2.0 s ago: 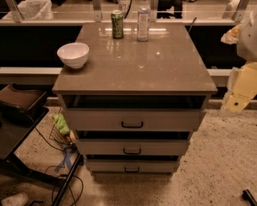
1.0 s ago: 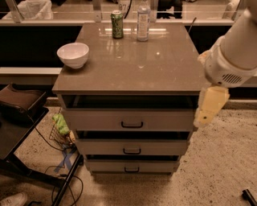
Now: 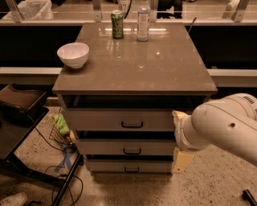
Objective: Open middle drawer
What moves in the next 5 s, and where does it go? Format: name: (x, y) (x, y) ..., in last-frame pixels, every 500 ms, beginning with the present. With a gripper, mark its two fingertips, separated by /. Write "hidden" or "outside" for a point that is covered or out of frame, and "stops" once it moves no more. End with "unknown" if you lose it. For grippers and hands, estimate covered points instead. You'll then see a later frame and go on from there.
robot gripper: (173, 113)/(175, 172) (165, 124)/(168, 181) (157, 135)/(161, 189) (151, 146)/(156, 197) (151, 148)/(155, 198) (147, 147)/(150, 195) (141, 148)/(144, 193) (138, 148)/(141, 191) (135, 148)/(139, 190) (132, 149)/(137, 191) (128, 150)/(133, 192)

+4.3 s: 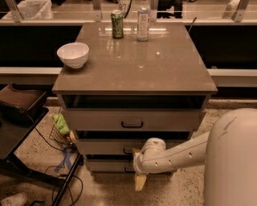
gray drawer with black handle: (132, 144) (132, 144) (132, 144) (132, 144) (132, 145) (132, 147) (132, 149) (132, 152) stops
robot gripper: (134, 149)/(138, 191) (130, 150)/(134, 191) (128, 151)/(132, 188) (128, 151)/(131, 182) (128, 152)/(130, 174) (130, 155)/(130, 169) (130, 159)/(131, 168) (132, 164)/(132, 171) (133, 166)/(133, 172) (141, 169)/(141, 177) (152, 175)/(153, 184)

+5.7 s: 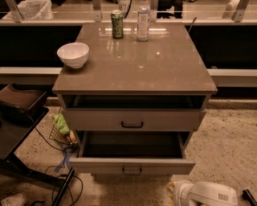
gray drawer with black handle: (132, 154) (132, 154) (132, 154) (132, 154) (132, 154) (132, 154) (132, 154) (132, 154) (132, 155) (132, 157) (132, 161)
robot gripper: (169, 185)/(170, 196) (161, 175)/(162, 185) (154, 165)/(155, 173) (150, 154)/(151, 162) (151, 146)/(152, 153) (150, 146)/(151, 153) (149, 147)/(150, 154) (148, 148)/(148, 155) (147, 151)/(148, 158) (148, 155)/(149, 162) (152, 163)/(153, 169)

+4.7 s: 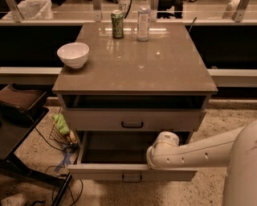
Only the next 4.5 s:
gray drawer with black handle: (132, 157) (132, 162) (132, 165) (132, 165) (132, 165) (132, 166) (132, 171) (132, 173) (132, 175) (132, 175)
robot gripper: (149, 156)/(149, 163) (152, 165)/(153, 171) (153, 171)/(155, 177) (151, 166)/(152, 173) (150, 164)/(151, 170) (152, 171)/(154, 177) (155, 181)/(157, 187) (159, 188)/(161, 193) (162, 195)/(164, 200) (161, 195)/(164, 201)

